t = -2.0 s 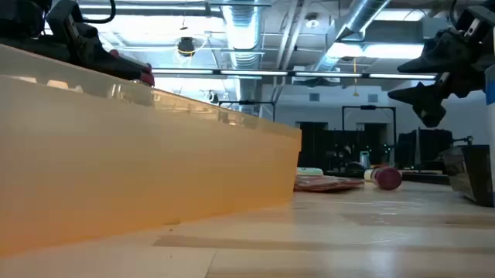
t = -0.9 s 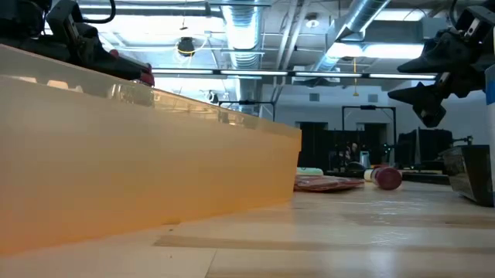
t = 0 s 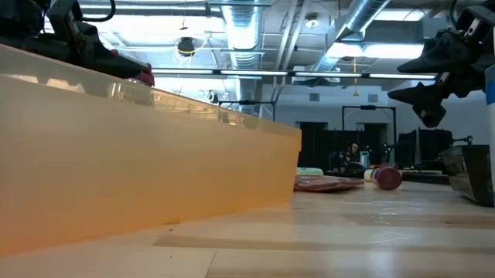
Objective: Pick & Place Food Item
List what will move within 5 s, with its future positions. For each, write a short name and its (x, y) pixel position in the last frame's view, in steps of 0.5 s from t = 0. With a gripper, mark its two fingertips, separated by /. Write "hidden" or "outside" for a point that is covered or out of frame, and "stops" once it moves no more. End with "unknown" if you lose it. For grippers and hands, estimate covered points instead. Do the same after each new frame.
robot's left gripper: (143, 71)/(143, 69) (141, 51)/(141, 48) (147, 70)/(147, 68) (151, 59)/(151, 57) (148, 18)/(147, 12) outside outside outside outside outside outside/(6, 169)
robot's right gripper: (396, 75)/(388, 97) (396, 75)/(388, 97) (396, 75)/(388, 97) (394, 27)/(383, 54) outside/(388, 24) outside/(386, 24) outside/(385, 26) outside/(388, 19) outside/(392, 7) outside/(391, 9) outside/(389, 13)

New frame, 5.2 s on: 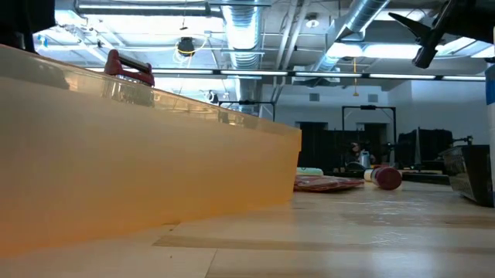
blue-labelled bottle with white cap: hidden hidden hidden hidden (130, 34) (183, 49) hidden hidden hidden hidden hidden
robot's left gripper: outside/(9, 177) outside/(0, 190) outside (63, 109)/(74, 99) (178, 23)/(183, 13) (184, 45)/(192, 43) (184, 70)/(193, 69) (187, 100)/(196, 98) (187, 122)/(196, 121) (187, 124)/(199, 122) (195, 99)/(206, 95)
robot's right gripper: outside/(389, 13) outside/(389, 13) outside/(390, 12) outside/(394, 1) outside/(395, 0) outside/(394, 3) outside/(390, 10) outside/(389, 15) outside/(387, 19) stops

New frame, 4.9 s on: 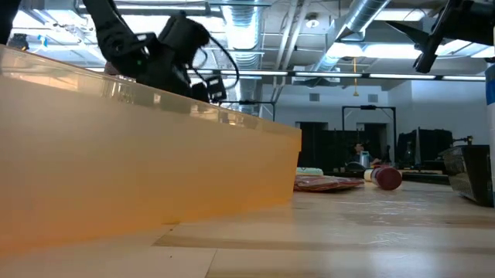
robot's left gripper: (189, 109)/(201, 105) (242, 39)/(242, 25) (222, 49)/(219, 34) (236, 74)/(228, 63) (238, 99)/(228, 91) (238, 123)/(230, 118) (232, 127)/(225, 124) (230, 133)/(224, 130) (230, 132)/(226, 129) (231, 130)/(230, 129) (232, 92)/(234, 89)

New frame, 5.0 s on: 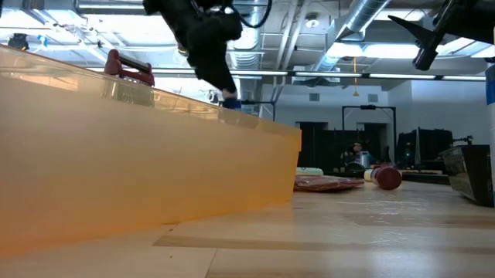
blue-labelled bottle with white cap: (233, 118) (176, 88) (154, 96) hidden hidden hidden hidden hidden hidden hidden hidden
robot's left gripper: (232, 92)/(234, 89) (176, 64)/(178, 62) (157, 76)/(161, 75) (170, 109)/(176, 108) (173, 121)/(179, 120) (177, 124)/(183, 123) (176, 125)/(182, 124) (174, 131)/(180, 130) (174, 131)/(182, 130) (175, 130)/(183, 129) (179, 130)/(187, 128)

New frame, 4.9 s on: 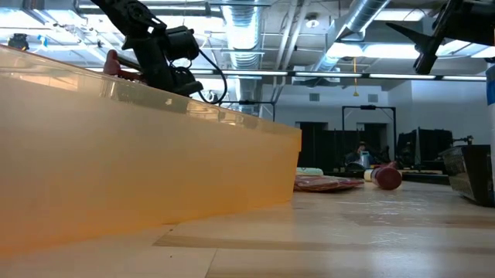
robot's left gripper: (177, 130)/(185, 129) (185, 99)/(192, 94) (184, 60)/(189, 52) outside outside outside outside outside outside outside outside
robot's right gripper: outside/(386, 23) outside/(386, 24) outside/(386, 25) outside/(387, 19) outside outside/(405, 12) outside/(445, 13) outside/(472, 13) outside/(458, 14) outside/(457, 14) outside/(454, 14)

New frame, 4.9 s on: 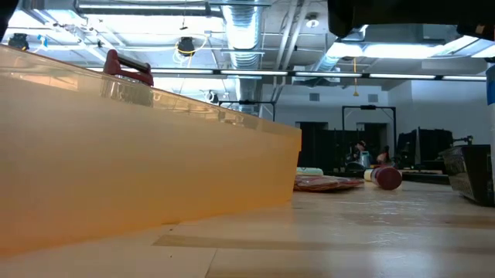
blue-labelled bottle with white cap: (492, 131) (492, 131) (492, 131) (491, 131) (481, 137) (337, 62) (224, 54) (168, 91) hidden hidden hidden
robot's left gripper: outside outside outside outside outside (335, 28)/(349, 17) (214, 27)/(225, 24) (156, 77)/(167, 76) (168, 97)/(178, 96) (166, 115)/(176, 113) (173, 121)/(182, 120)
robot's right gripper: outside/(454, 14) outside/(453, 14) outside/(453, 14) outside/(453, 14) outside/(453, 14) outside/(447, 16) outside/(439, 20) outside/(439, 22) outside/(428, 32) (428, 0)/(426, 32) (427, 1)/(426, 33)

